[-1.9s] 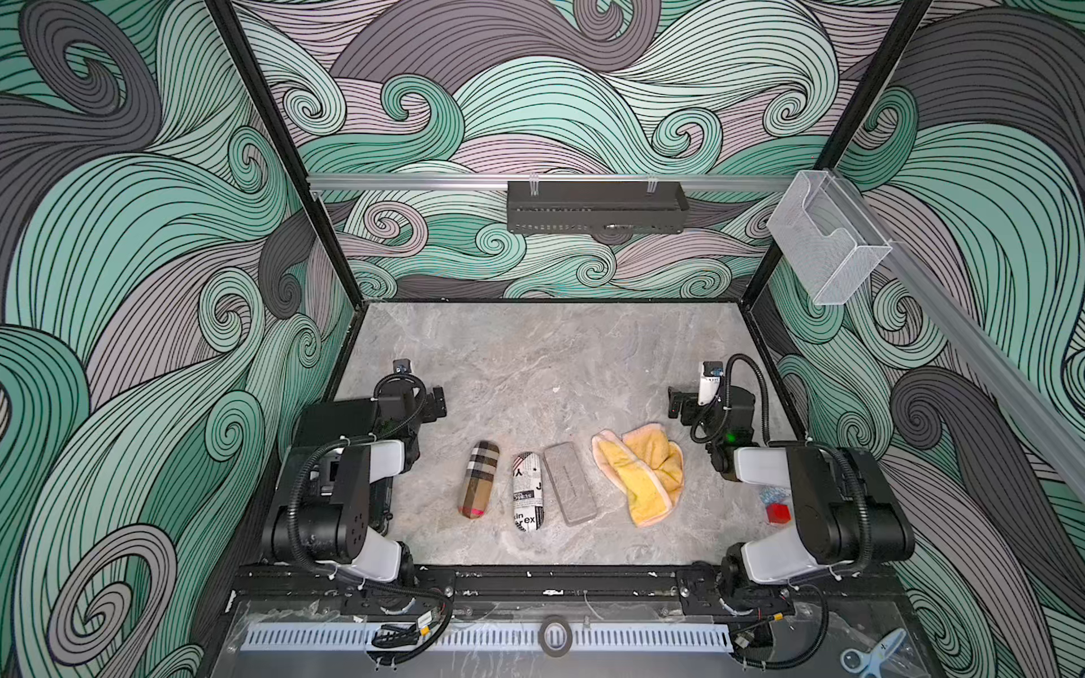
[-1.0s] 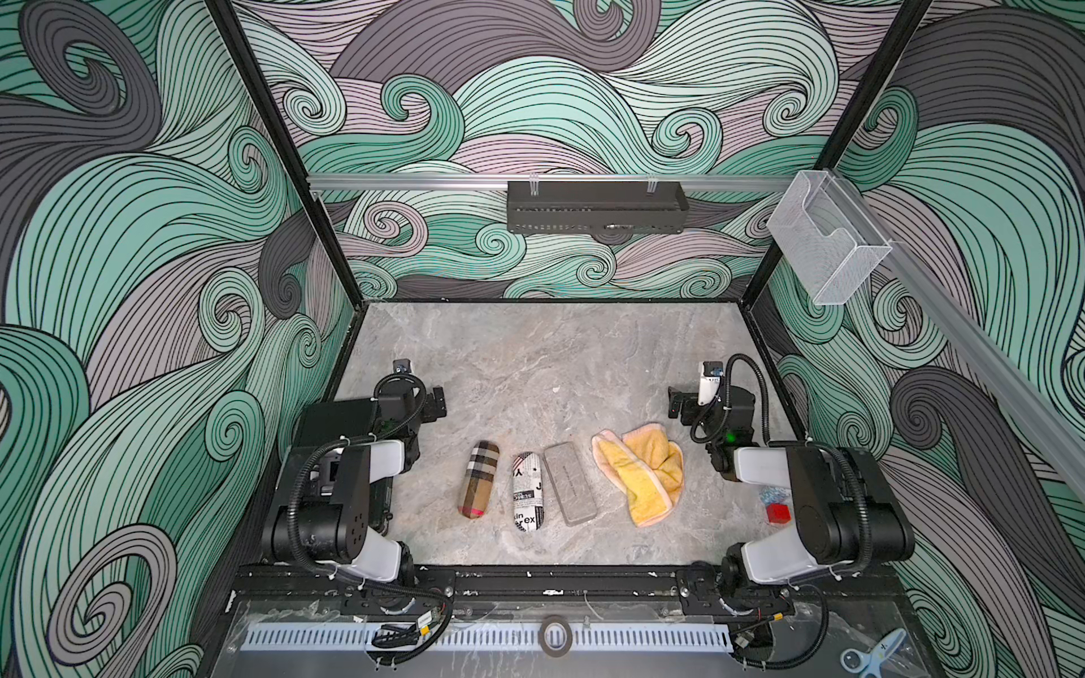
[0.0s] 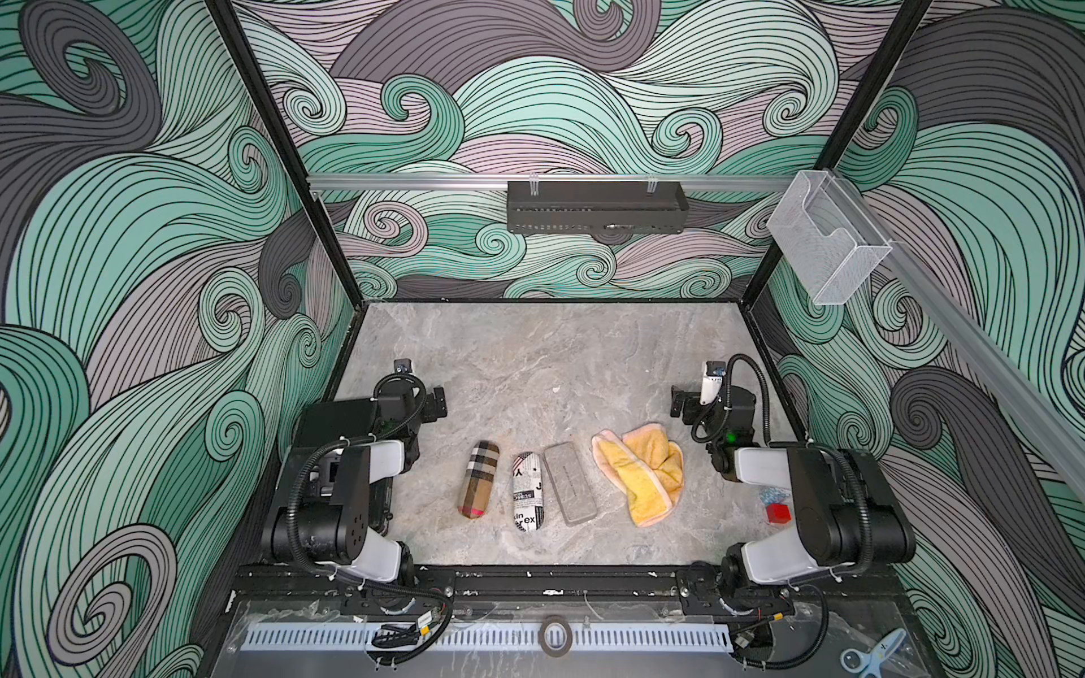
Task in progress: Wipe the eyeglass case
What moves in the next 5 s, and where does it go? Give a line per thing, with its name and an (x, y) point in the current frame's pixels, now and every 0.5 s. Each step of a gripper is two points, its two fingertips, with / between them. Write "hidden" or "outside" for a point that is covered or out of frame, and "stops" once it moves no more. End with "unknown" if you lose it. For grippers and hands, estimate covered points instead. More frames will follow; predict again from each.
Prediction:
yellow cloth: (641, 470) (641, 470) (641, 470) (641, 470) (641, 470) (641, 471) (640, 463) (648, 441) (656, 437) (663, 441) (663, 443)
robot's left gripper: (399, 393)/(438, 389) (388, 377)/(429, 366) (427, 415)/(458, 400) (468, 444)/(493, 431) (488, 449)/(514, 440) (493, 449)/(521, 444) (498, 453)/(526, 450) (513, 460)/(543, 462) (545, 478)/(582, 479) (554, 489)/(594, 489) (549, 497)/(588, 499)
robot's right gripper: (674, 387)/(715, 388) (684, 361)/(728, 368) (653, 413)/(696, 415) (634, 460)/(678, 460) (630, 470)/(673, 466) (624, 468)/(663, 463) (639, 465)/(645, 464) (648, 437)/(655, 436) (658, 434)/(664, 433) stops

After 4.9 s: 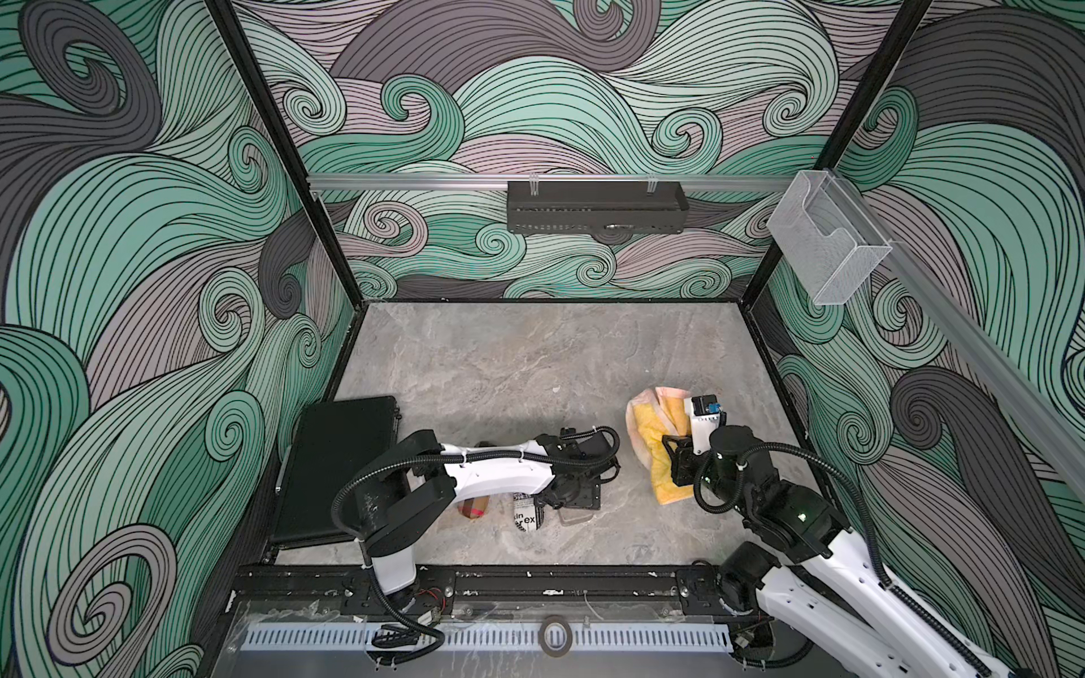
grey eyeglass case: (570, 483) (568, 483) (570, 485) (571, 485) (573, 483) (580, 474) (588, 467) stops
yellow cloth: (663, 442) (663, 447) (661, 449) (660, 450) (657, 452) (646, 446) (632, 441) (626, 450) (625, 453) (616, 458) (607, 462)
robot's left gripper: (551, 496)/(590, 498) (546, 496)/(578, 501) (548, 502)/(583, 510) (544, 513)/(577, 518) (545, 509)/(574, 514) (558, 488)/(584, 506) (564, 480)/(586, 502) stops
robot's right gripper: (664, 438)/(671, 438) (663, 443)/(670, 443) (662, 446)/(668, 445) (661, 447)/(668, 446) (659, 449)/(665, 448) (644, 437)/(650, 435) (616, 440)/(621, 438) (616, 447)/(621, 445) (603, 454)/(607, 452) (604, 454)/(609, 453) (588, 459)/(592, 457)

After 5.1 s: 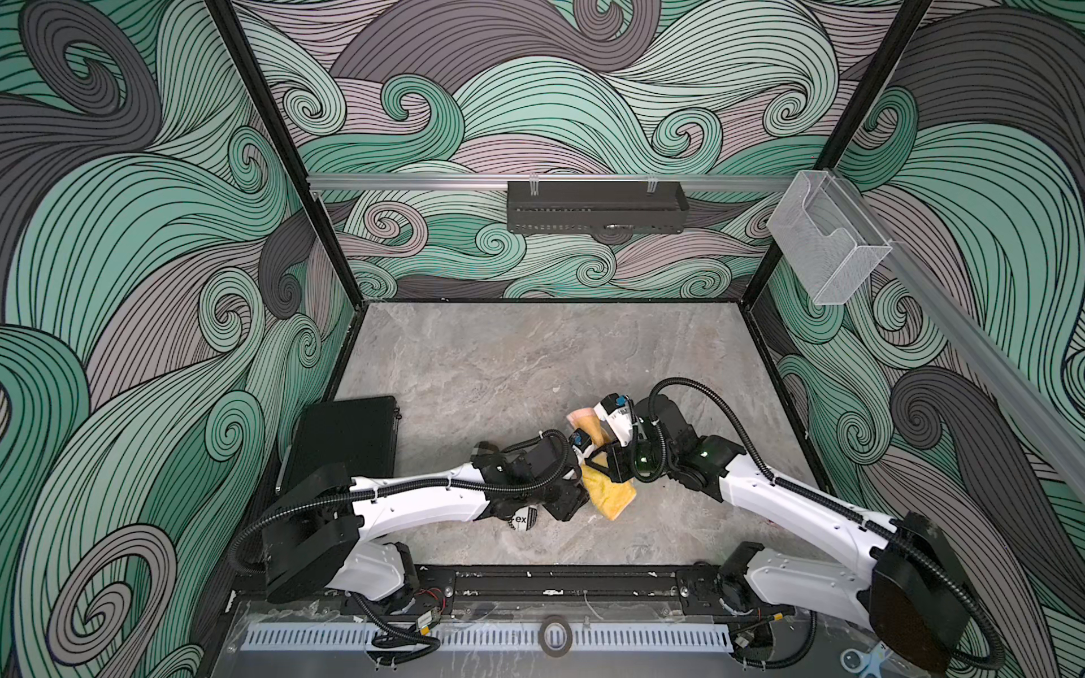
grey eyeglass case: (588, 470) (588, 471) (588, 472) (587, 473) (587, 473) (584, 476) (582, 460) (582, 454) stops
yellow cloth: (605, 463) (603, 461) (609, 457) (604, 459) (611, 455) (612, 457) (630, 445) (627, 443) (618, 445) stops
robot's left gripper: (564, 477)/(586, 497) (563, 478)/(585, 499) (563, 477)/(585, 498) (561, 477)/(584, 498) (561, 477)/(584, 497) (559, 478)/(581, 498) (561, 471)/(583, 487) (563, 463)/(583, 466) stops
robot's right gripper: (586, 461)/(591, 459) (602, 450)/(607, 449) (599, 451)/(604, 449) (587, 456)/(592, 454) (604, 449)/(609, 447) (592, 454)/(597, 452) (622, 441)/(628, 439) (600, 442)/(604, 440) (621, 430)/(627, 429) (597, 440)/(602, 438) (587, 436)/(592, 434)

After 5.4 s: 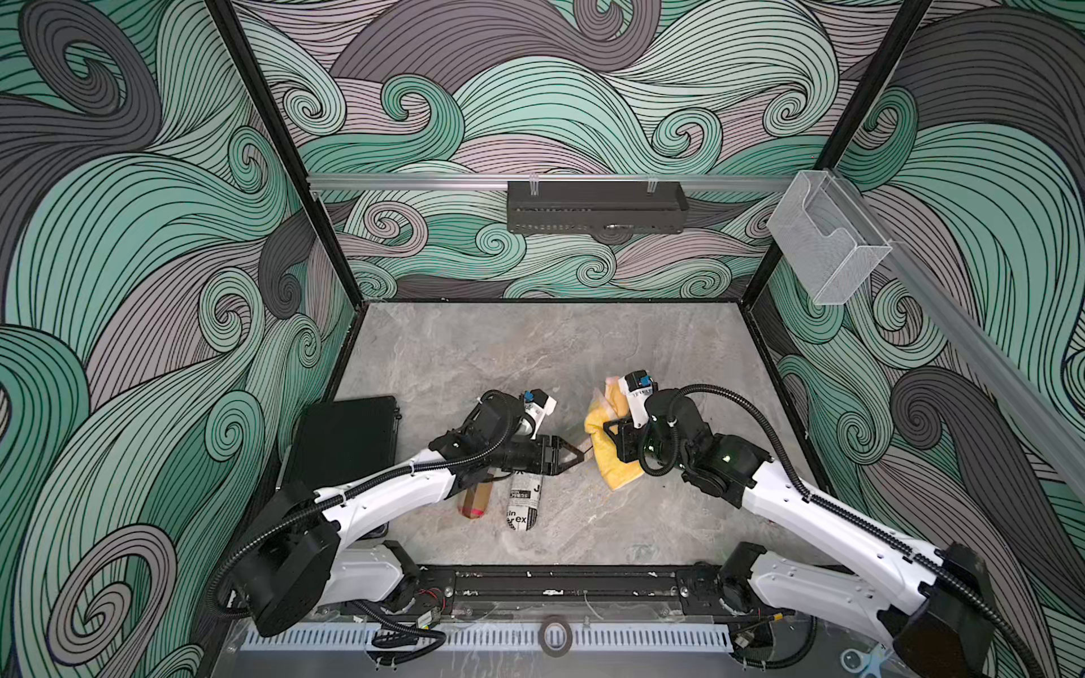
yellow cloth: (619, 436) (619, 447) (619, 459) (613, 472) (602, 477) (602, 471) (614, 462) (629, 452) (653, 438) (641, 426) (627, 420)
robot's left gripper: (563, 457)/(582, 458) (561, 454)/(580, 456) (552, 441)/(570, 444) (558, 449)/(576, 449) (566, 445)/(582, 443) (566, 443)/(582, 441) (566, 444)/(582, 442) (566, 443)/(582, 441) (567, 448)/(582, 449) (553, 458)/(566, 463) (550, 459)/(561, 466)
robot's right gripper: (604, 427)/(610, 425) (604, 440)/(609, 438) (632, 447)/(638, 445) (587, 468)/(591, 465) (604, 441)/(609, 439) (591, 446)/(596, 443) (586, 453)/(591, 449) (594, 445)/(598, 442) (635, 426)/(641, 425) (632, 403)/(636, 403) (615, 401)/(618, 403)

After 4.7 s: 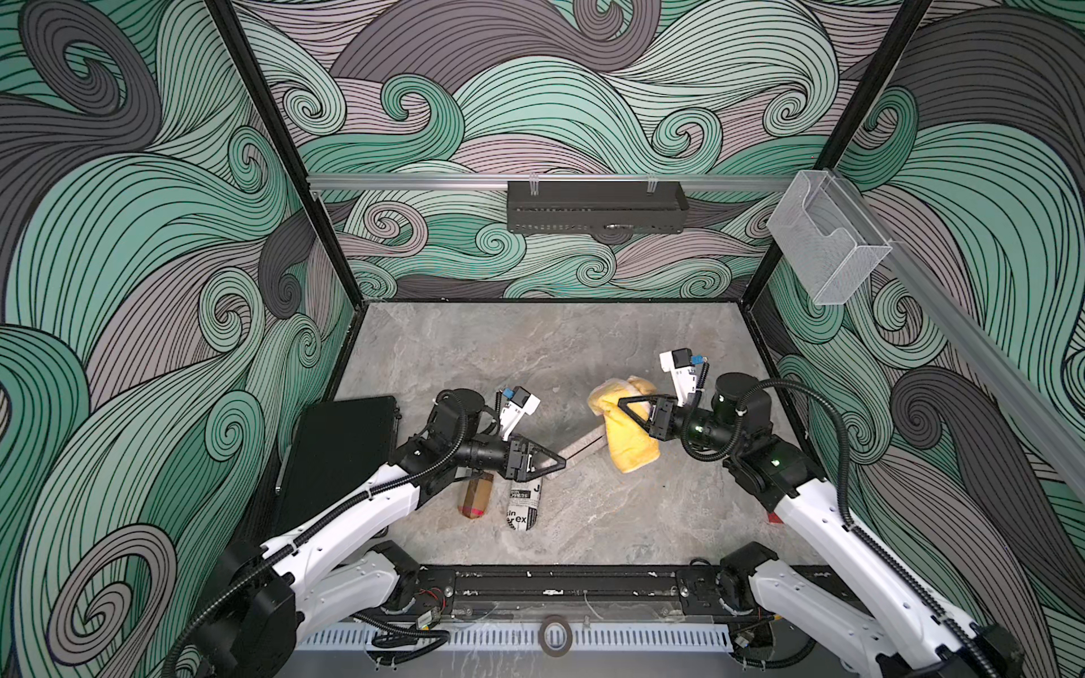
yellow cloth: (627, 422) (627, 419) (626, 421) (624, 419) (638, 411) (632, 402) (596, 407) (577, 417) (571, 424) (592, 422) (607, 422)
robot's right gripper: (620, 402)/(623, 402) (620, 397)/(623, 399) (614, 404)/(618, 406) (620, 395)/(622, 396) (634, 403)/(638, 404) (626, 377)/(630, 377) (573, 391)/(576, 390) (572, 416)/(576, 414) (555, 421)/(559, 418) (573, 415)/(577, 413) (591, 410)/(596, 408)

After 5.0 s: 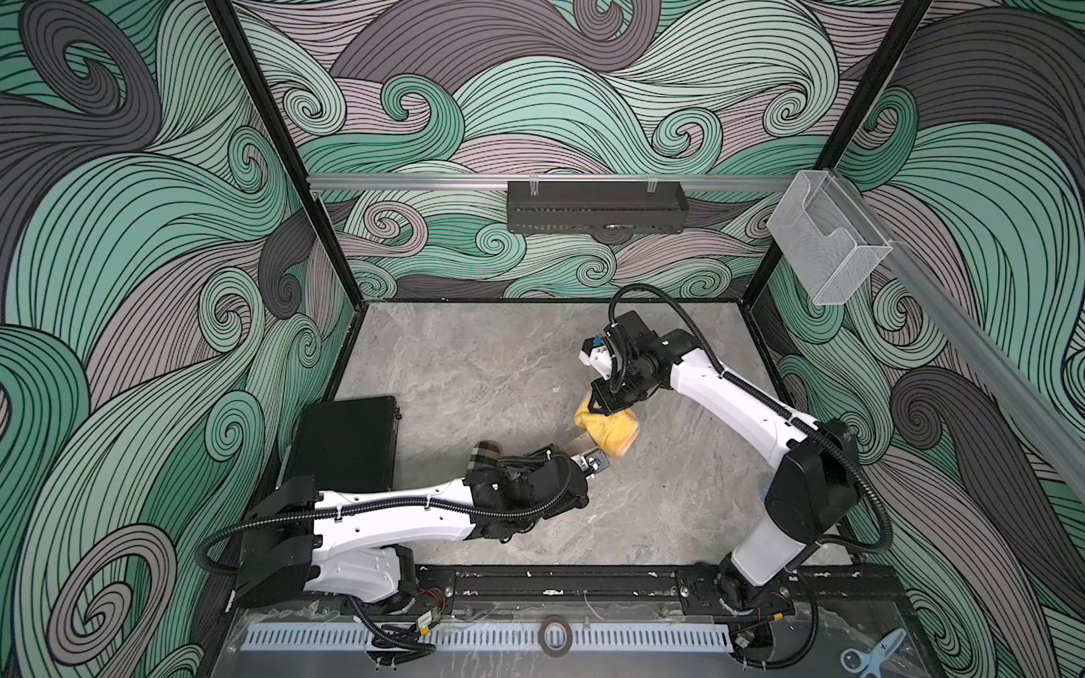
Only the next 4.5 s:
yellow cloth: (607, 422) (595, 426) (583, 430) (580, 431) (588, 427) (615, 440) (643, 452) (670, 464) stops
robot's left gripper: (556, 450)/(572, 479) (557, 449)/(573, 478) (552, 453)/(569, 481) (552, 452)/(569, 480) (551, 448)/(570, 475) (534, 450)/(559, 469) (548, 440)/(576, 446) (555, 443)/(582, 447) stops
robot's right gripper: (591, 410)/(596, 408) (562, 427)/(566, 424) (577, 420)/(582, 418) (583, 417)/(588, 415) (573, 420)/(577, 418) (644, 430)/(649, 429) (658, 446)/(664, 446) stops

